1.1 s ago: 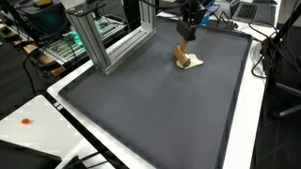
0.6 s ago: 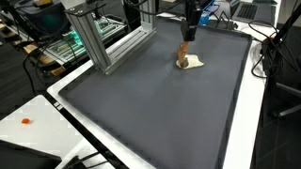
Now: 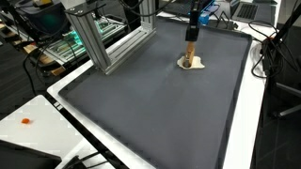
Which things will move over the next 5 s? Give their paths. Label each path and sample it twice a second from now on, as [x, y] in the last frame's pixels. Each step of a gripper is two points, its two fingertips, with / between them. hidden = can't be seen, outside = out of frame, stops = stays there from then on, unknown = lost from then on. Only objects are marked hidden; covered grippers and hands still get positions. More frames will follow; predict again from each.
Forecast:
wooden dough roller: [189, 55] [195, 57] [194, 57] [190, 56] [185, 55] [178, 53] [172, 48] [166, 42] [158, 30] [153, 14] [148, 5]
black robot gripper: [191, 40]/[192, 34] [194, 41]/[199, 35] [192, 41]/[198, 35] [189, 40]/[195, 34] [183, 39]/[190, 34] [177, 38]/[184, 32] [170, 32]/[177, 26] [162, 26]/[170, 20] [154, 11]/[162, 8] outside outside

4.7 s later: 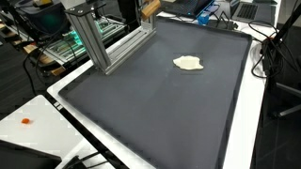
wooden dough roller: [150, 8] [147, 3] [146, 5] [144, 8] [141, 11] [139, 11] stops

